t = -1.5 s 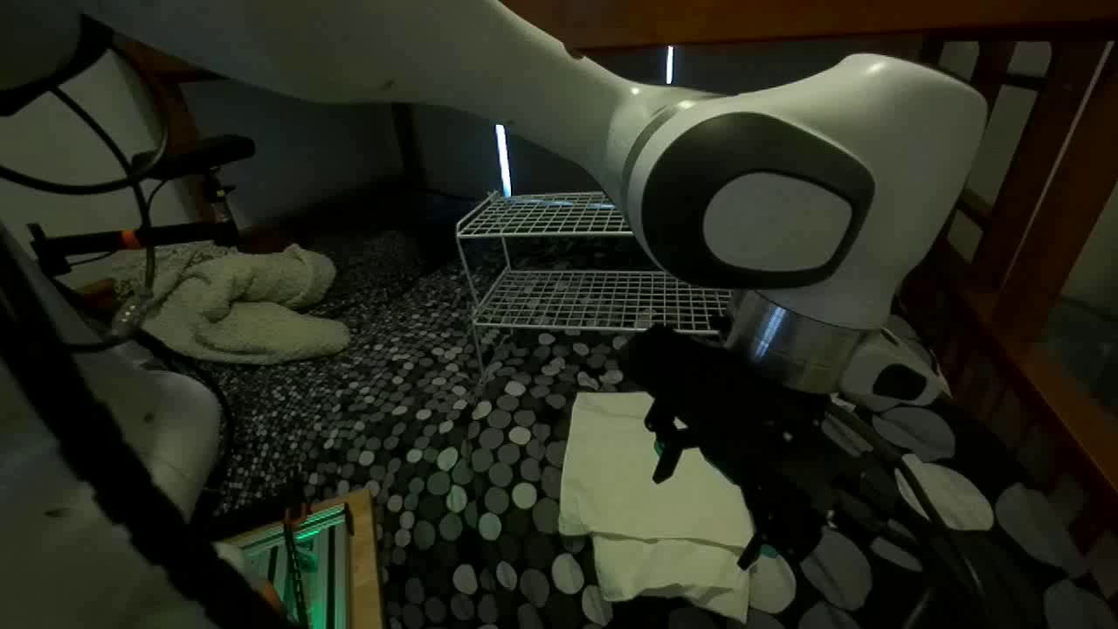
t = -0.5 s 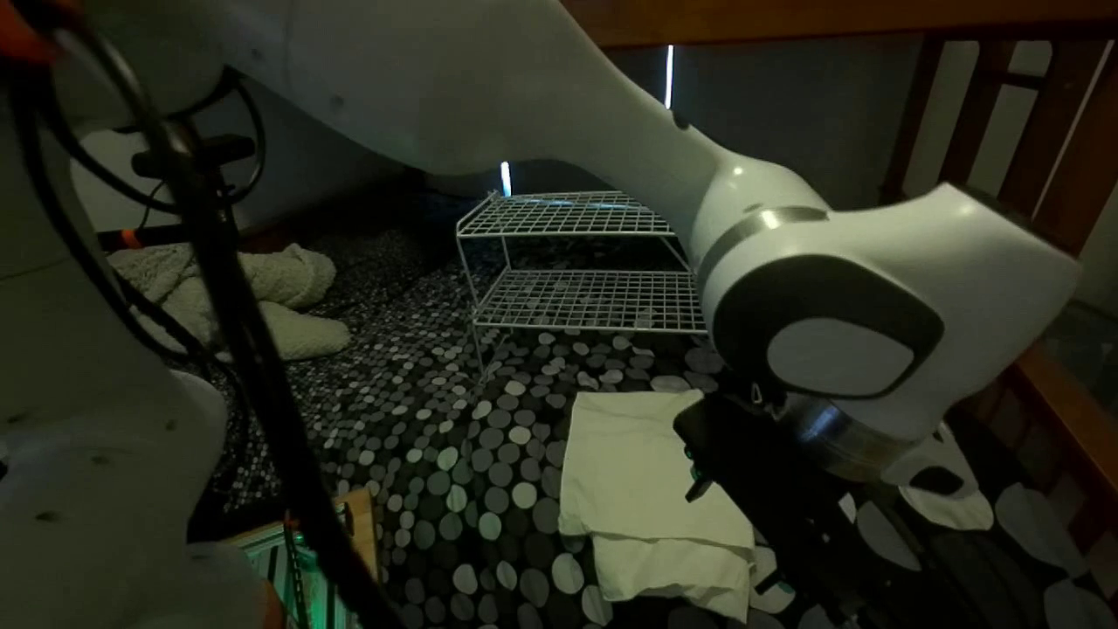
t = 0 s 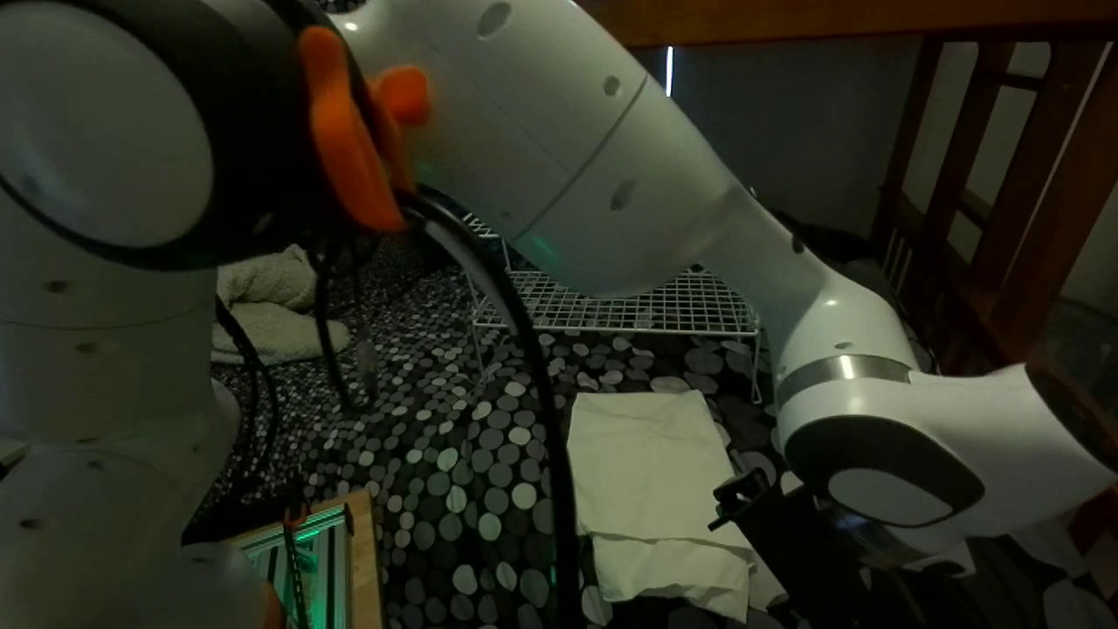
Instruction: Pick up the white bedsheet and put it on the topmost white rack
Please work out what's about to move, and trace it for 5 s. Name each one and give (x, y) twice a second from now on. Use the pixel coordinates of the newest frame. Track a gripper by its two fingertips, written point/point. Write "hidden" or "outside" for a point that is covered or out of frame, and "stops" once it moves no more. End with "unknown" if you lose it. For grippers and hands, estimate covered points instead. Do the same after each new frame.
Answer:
white bedsheet: (653, 501) (653, 501) (653, 501) (653, 501) (653, 501) (653, 501) (653, 501) (653, 501) (653, 500) (650, 490) (653, 474)
gripper: (769, 607)/(714, 532) (773, 603)/(720, 531) (752, 596)/(705, 528) (761, 594)/(715, 535) (766, 575)/(721, 522) (763, 575)/(721, 525) (753, 572)/(716, 522) (733, 572)/(702, 522) (725, 557)/(706, 526) (698, 491)/(697, 489) (681, 443)/(679, 441)

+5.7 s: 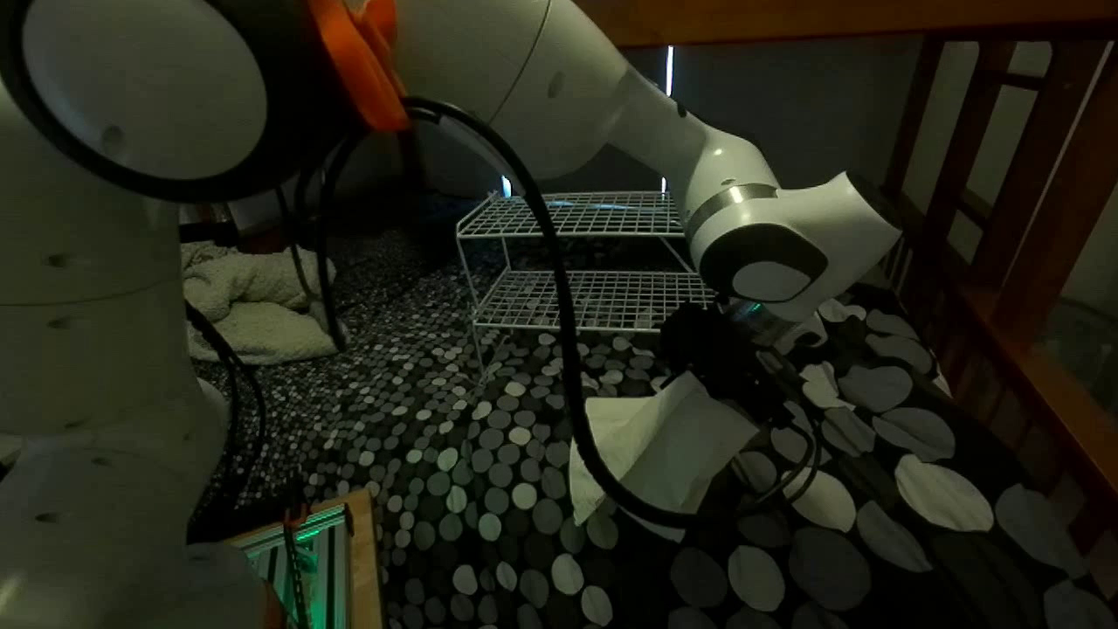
white bedsheet: (657, 453) (652, 419) (645, 360) (655, 345) (666, 316) (678, 284) (690, 251) (685, 231) (674, 213) (644, 189) (646, 193)
gripper: (668, 393)/(666, 391) (665, 375)/(663, 374) (647, 305)/(645, 303) (648, 281)/(646, 280) (654, 258)/(652, 257) (659, 214)/(657, 214) (668, 176)/(665, 176) (667, 165)/(665, 165) (652, 132)/(649, 132) (629, 107)/(626, 108) (634, 120)/(632, 120)

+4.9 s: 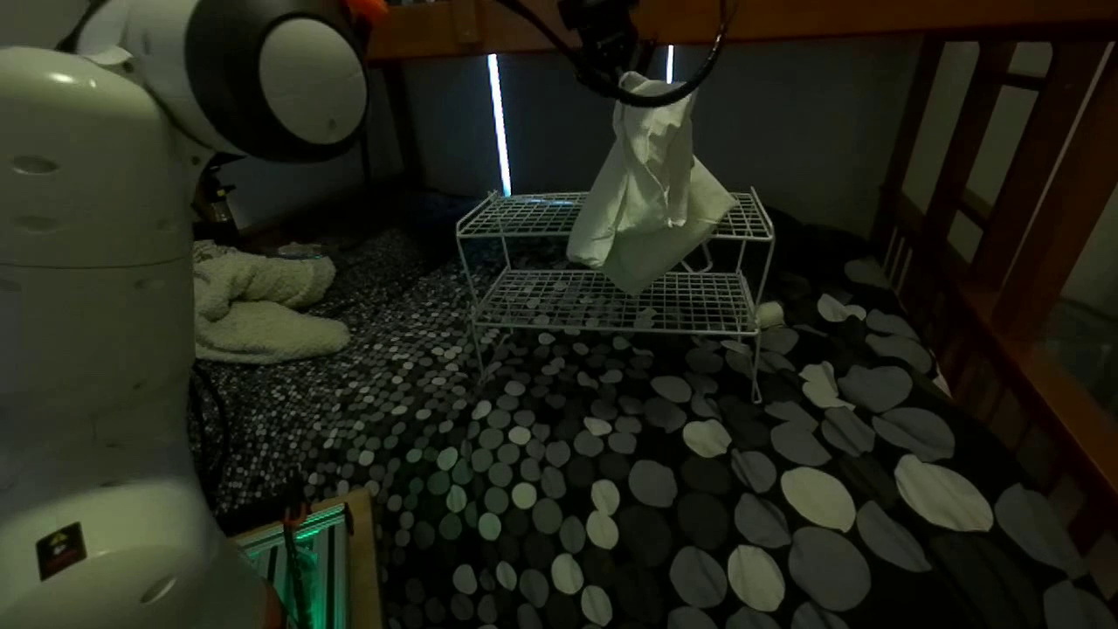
white bedsheet: (648, 192) (633, 196) (618, 200) (606, 200) (600, 199) (594, 199) (592, 204) stops
gripper: (636, 115)/(634, 116) (620, 133)/(619, 134) (601, 144)/(600, 145) (583, 152)/(582, 153) (570, 157)/(569, 158) (557, 162)/(557, 163) (562, 151)/(550, 163) (557, 119)/(534, 143) (553, 88)/(528, 113) (562, 51)/(525, 75) (574, 24)/(526, 46)

